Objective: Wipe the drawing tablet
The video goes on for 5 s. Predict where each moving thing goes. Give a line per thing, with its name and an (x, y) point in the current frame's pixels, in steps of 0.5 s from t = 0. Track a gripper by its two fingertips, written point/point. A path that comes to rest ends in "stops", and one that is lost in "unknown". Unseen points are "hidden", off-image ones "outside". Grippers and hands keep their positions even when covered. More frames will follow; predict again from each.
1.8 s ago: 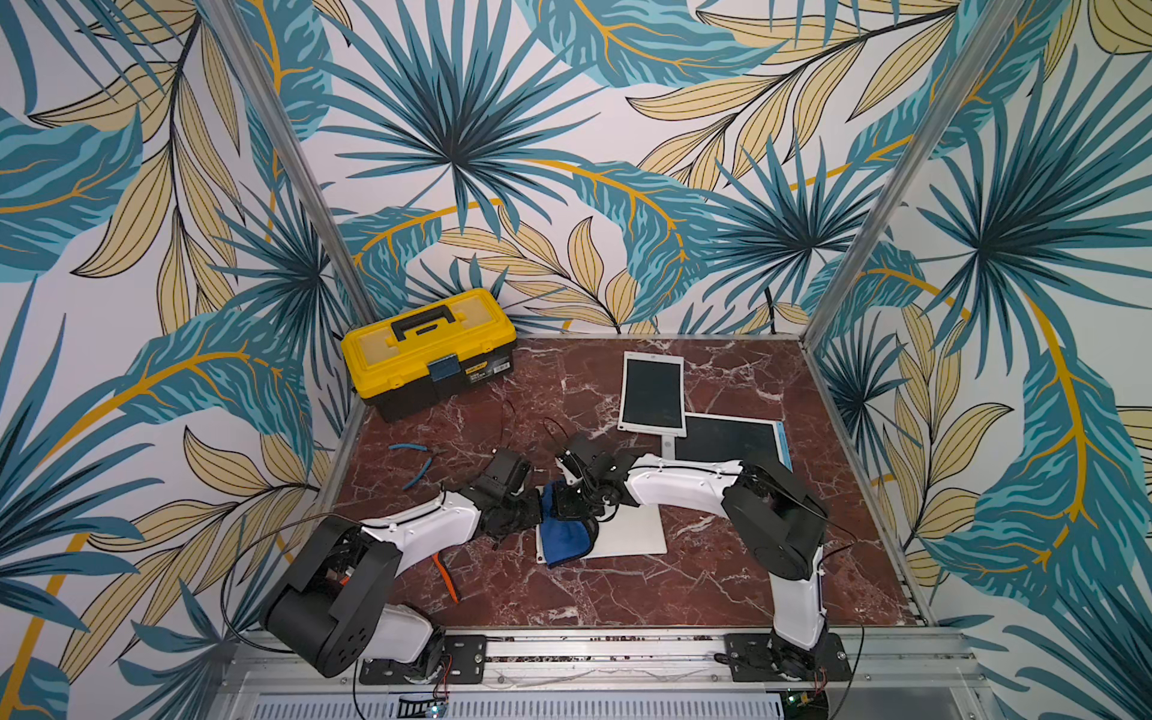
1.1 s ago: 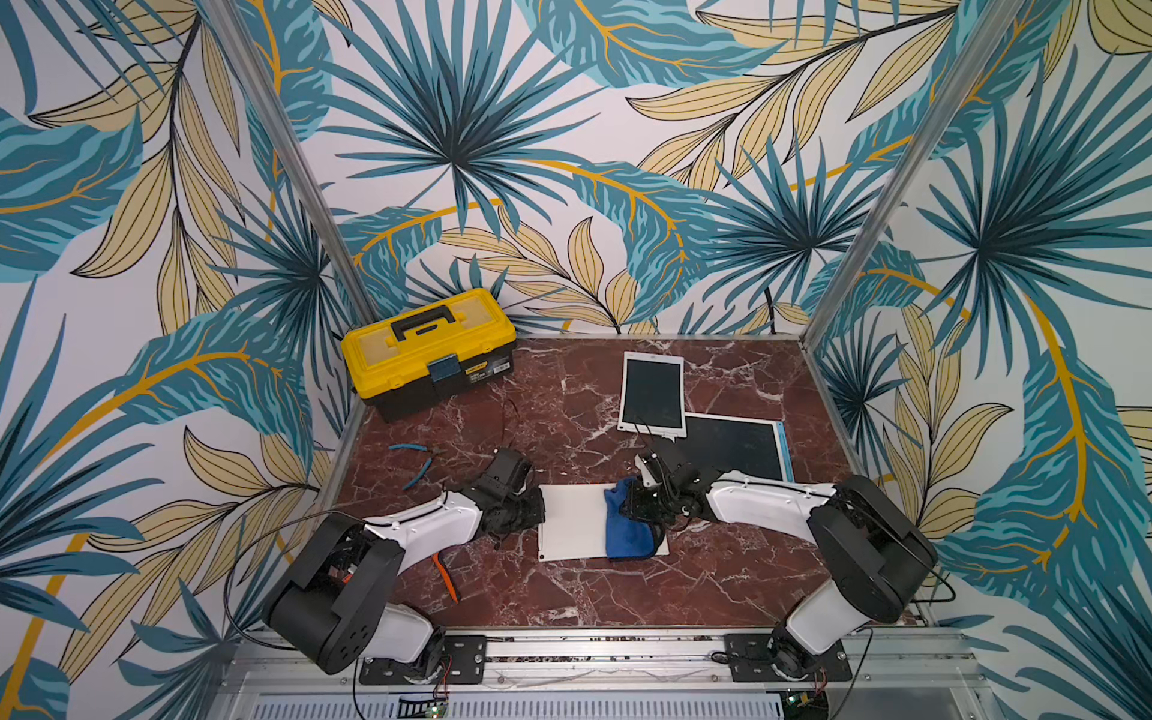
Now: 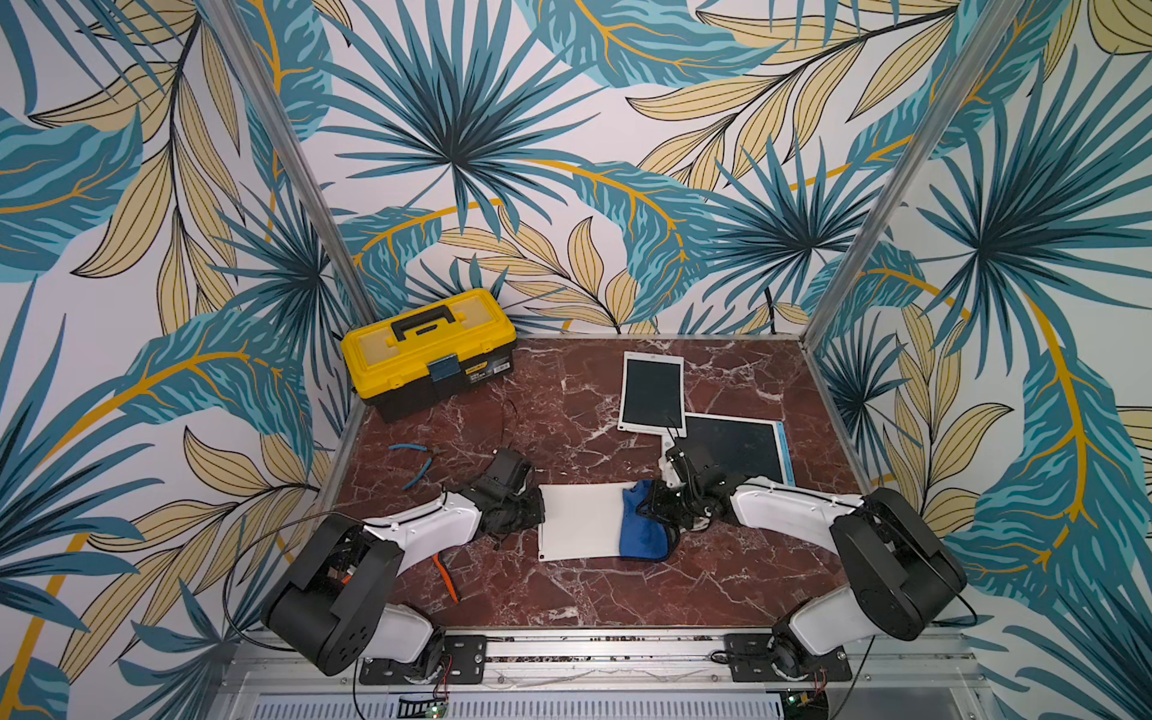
blue cloth: (646, 520) (626, 491) (603, 517) (636, 533) (682, 551) (710, 555) stops
robot's right gripper: (639, 510)/(645, 513) (616, 481)/(623, 483) (567, 509)/(573, 510) (640, 521)/(647, 524) (689, 539)/(699, 543) (693, 513)/(720, 521) (661, 501)/(686, 506) (688, 539)/(709, 547) (710, 518)/(744, 523) (639, 504)/(668, 504) (635, 487)/(660, 492)

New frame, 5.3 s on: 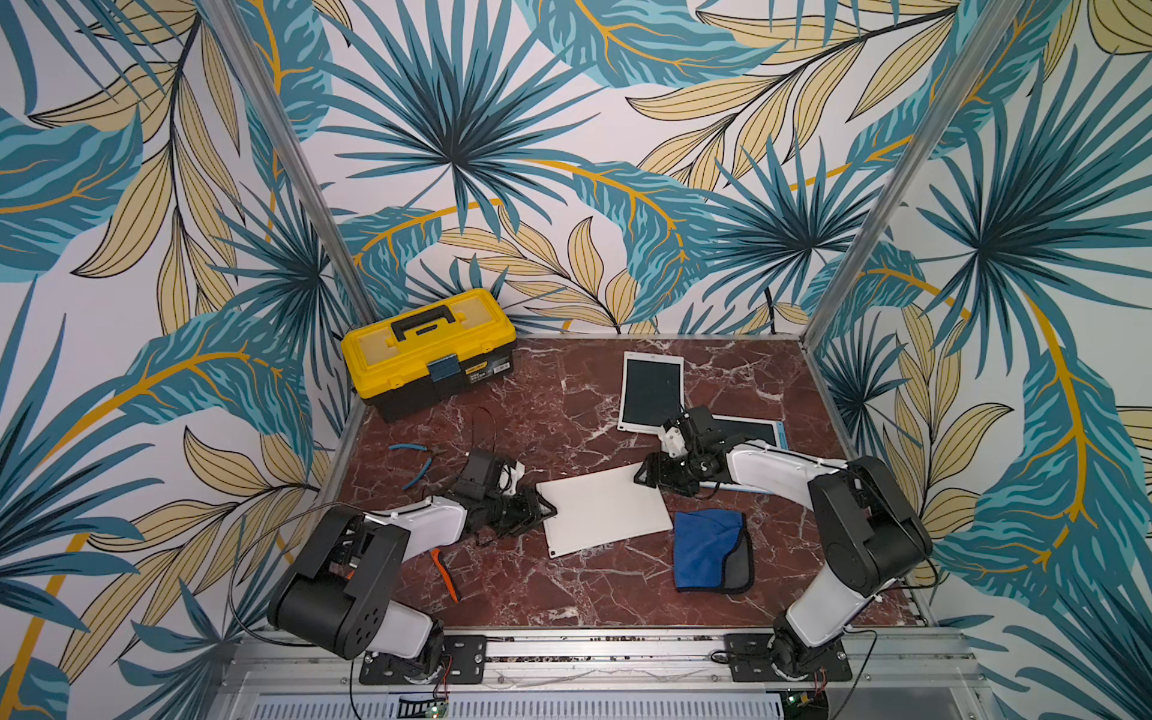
small white drawing tablet: (603, 509) (591, 505) (579, 501) (605, 435) (641, 377) (668, 380) (655, 389) (651, 395) stops
robot's left gripper: (545, 521)/(556, 512) (535, 530)/(547, 521) (550, 497)/(550, 496) (556, 462)/(558, 462) (641, 356)/(642, 358) (669, 377)/(669, 378) (661, 391)/(661, 396) (663, 407)/(661, 422) (668, 407)/(672, 444) (641, 422)/(669, 451) (604, 418)/(636, 427)
robot's right gripper: (634, 481)/(656, 486) (620, 475)/(638, 479) (609, 492)/(624, 497) (667, 435)/(692, 439) (705, 449)/(735, 455) (747, 460)/(781, 470) (755, 466)/(790, 477) (761, 473)/(797, 484) (752, 476)/(788, 487) (736, 421)/(763, 439) (698, 350)/(715, 366)

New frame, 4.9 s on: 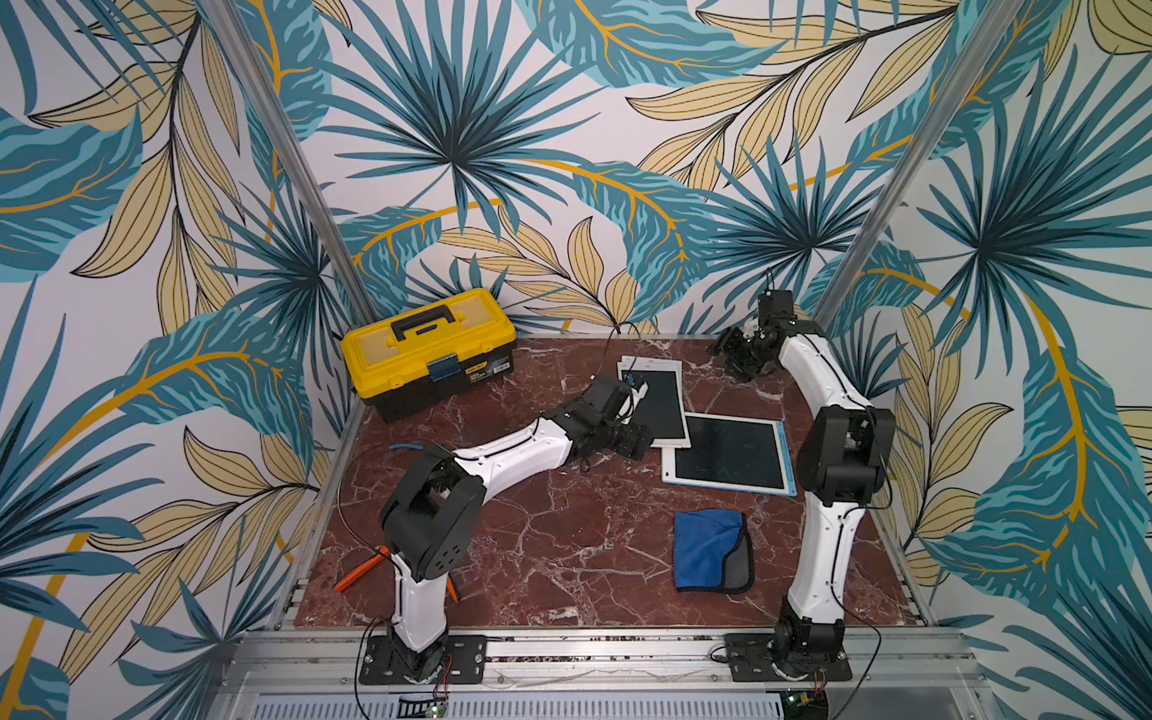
small white drawing tablet: (655, 403) (647, 404) (639, 405) (615, 397) (606, 392) stops
small white drawing tablet: (653, 398) (648, 399) (642, 399) (619, 394) hidden hidden hidden hidden hidden hidden hidden
large blue-backed drawing tablet: (727, 452) (729, 455) (730, 458) (729, 459) (729, 459) (729, 459) (729, 459) (719, 470) (701, 487) (693, 495) (693, 495)
robot's left gripper: (619, 424)/(650, 438) (585, 405)/(616, 408) (569, 407)/(599, 409) (563, 409)/(595, 411) (587, 439)/(618, 439) (623, 458)/(649, 454) (635, 455)/(663, 451) (638, 457)/(665, 454) (624, 478)/(651, 477) (581, 492)/(610, 491) (586, 489)/(614, 487)
robot's right gripper: (706, 351)/(724, 368) (664, 378)/(683, 391) (654, 402)/(673, 415) (618, 394)/(636, 405) (728, 397)/(750, 419) (757, 422)/(783, 446) (776, 416)/(804, 438) (751, 424)/(779, 438) (718, 451)/(748, 460) (671, 459)/(703, 468) (728, 454)/(761, 470)

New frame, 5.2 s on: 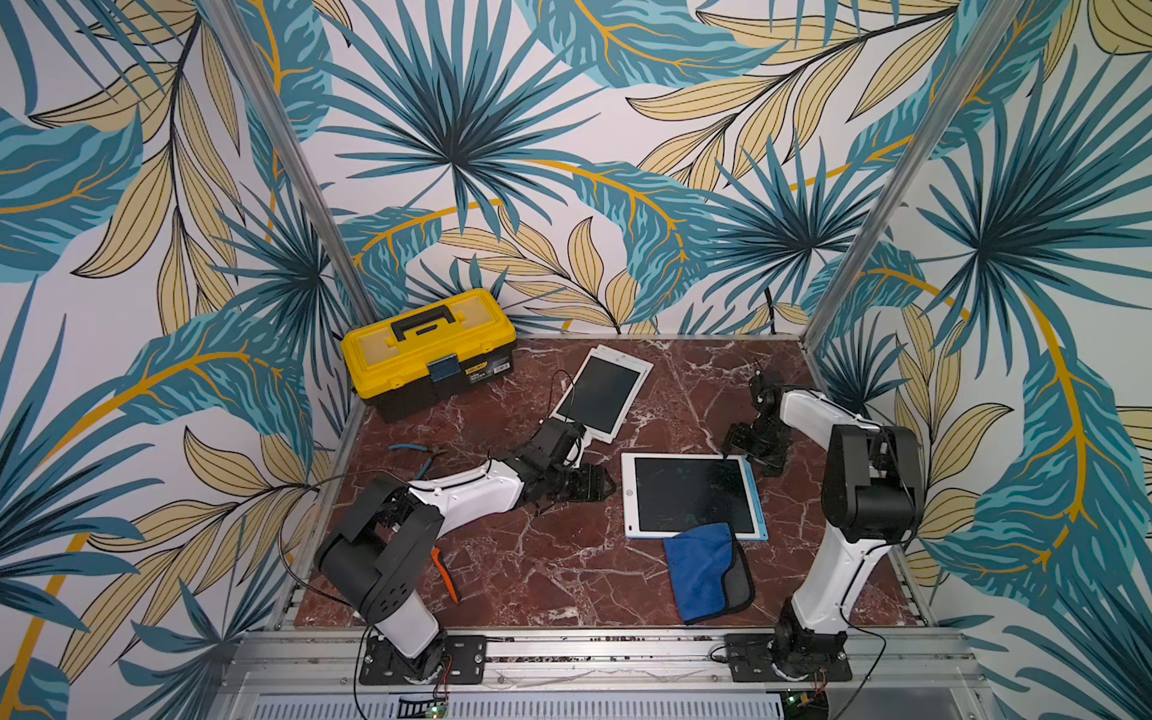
blue cloth: (709, 572) (708, 576) (707, 580) (707, 580) (707, 580) (707, 580) (702, 568) (692, 548) (679, 521) (622, 502) (626, 505)
large blue-backed drawing tablet: (693, 495) (662, 500) (636, 504) stops
robot's left gripper: (586, 489)/(614, 487) (587, 490)/(615, 488) (584, 493)/(612, 491) (562, 500)/(590, 498) (551, 504)/(578, 502) (544, 515)/(570, 517) (550, 505)/(571, 508) stops
robot's right gripper: (727, 457)/(759, 472) (718, 460)/(749, 473) (665, 473)/(696, 483) (695, 494)/(736, 498) (701, 547)/(742, 552) (700, 543)/(743, 542) (683, 568)/(723, 568) (675, 552)/(678, 552) (690, 502)/(693, 502) (614, 464)/(618, 465) (606, 497)/(610, 497)

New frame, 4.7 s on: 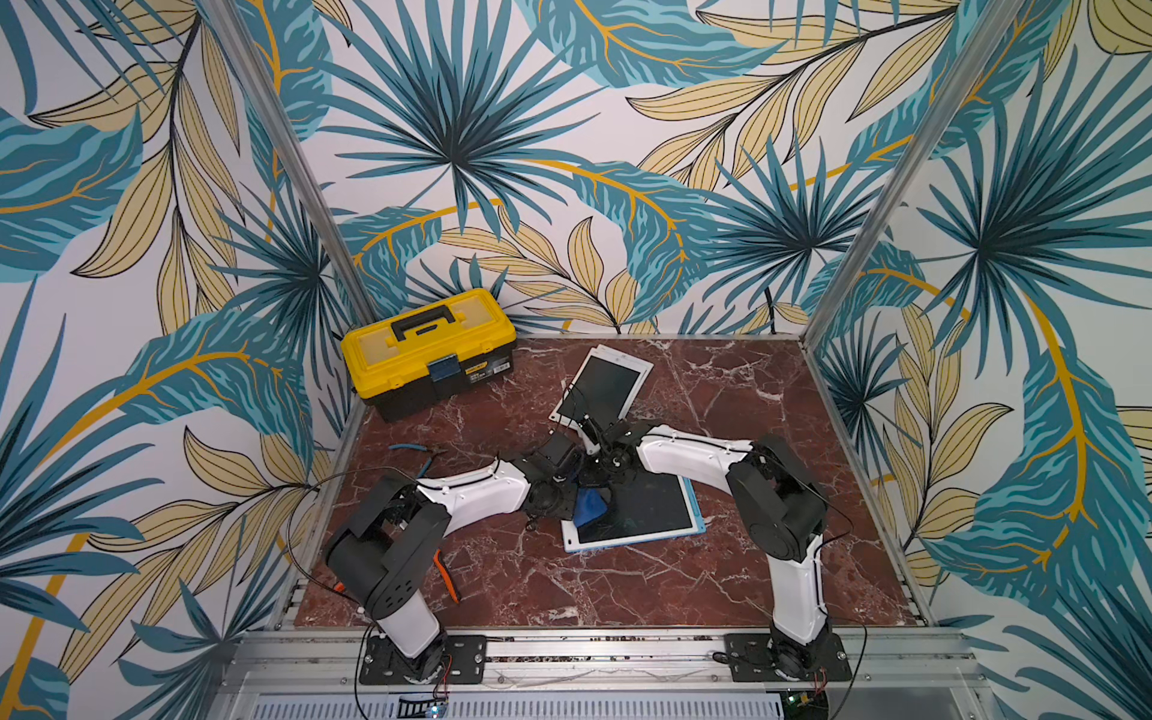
blue cloth: (592, 499) (648, 509) (664, 475) (609, 492) (637, 512) (686, 534) (734, 556) stops
large blue-backed drawing tablet: (632, 502) (632, 502) (632, 502) (632, 502) (632, 502) (632, 501) (632, 500) (629, 500) (626, 496) (621, 490) (617, 459)
robot's right gripper: (579, 481)/(583, 480) (645, 499)/(650, 499) (660, 460)/(665, 461) (590, 484)/(595, 484) (625, 516)/(631, 518) (708, 541)/(716, 544) (724, 516)/(775, 534) (676, 472)/(715, 481) (663, 469)/(692, 483) (656, 450)/(675, 466) (643, 435)/(650, 448)

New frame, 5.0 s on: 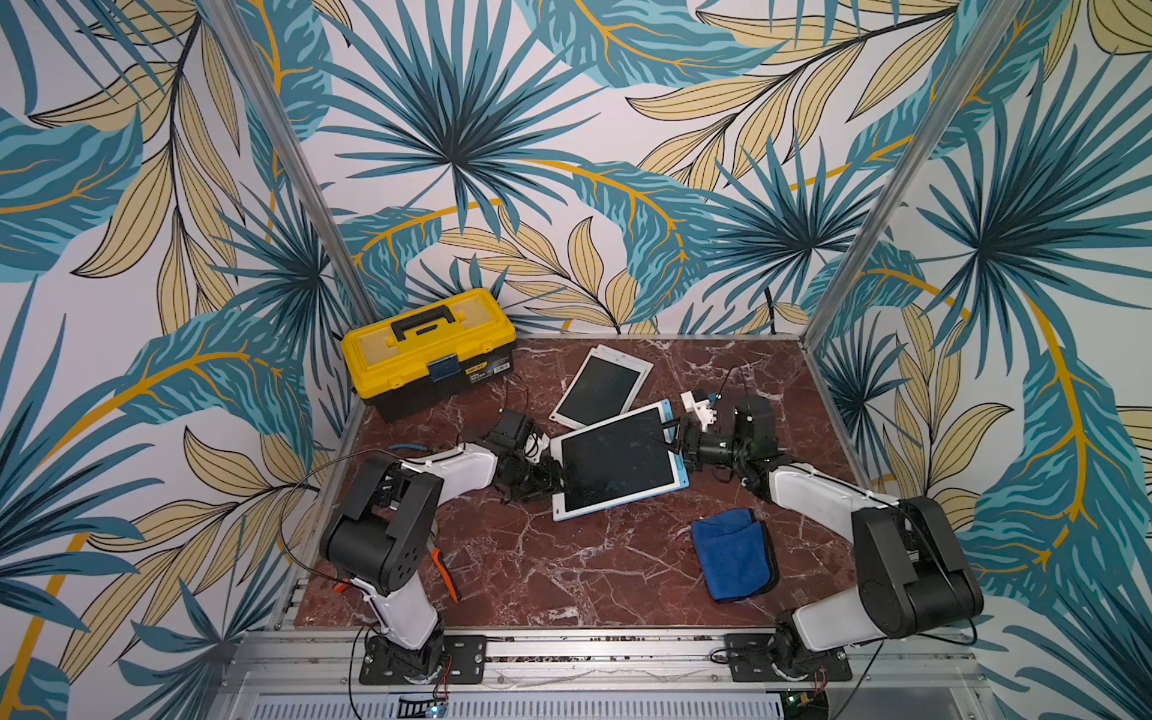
large blue-backed drawing tablet: (617, 459) (616, 466) (621, 489) (626, 511) stops
robot's left gripper: (555, 496)/(572, 490) (555, 489)/(572, 483) (526, 457)/(545, 451) (424, 393)/(445, 380) (417, 394)/(438, 381) (414, 394)/(437, 381) (510, 442)/(532, 436) (558, 500)/(580, 499) stops
robot's right gripper: (643, 435)/(650, 448) (640, 467)/(643, 469) (686, 460)/(692, 459) (616, 480)/(620, 476) (585, 531)/(596, 513) (578, 575)/(601, 536) (704, 561)/(750, 554) (695, 552)/(740, 563) (685, 545)/(725, 562) (691, 533)/(734, 553) (697, 545)/(724, 560)

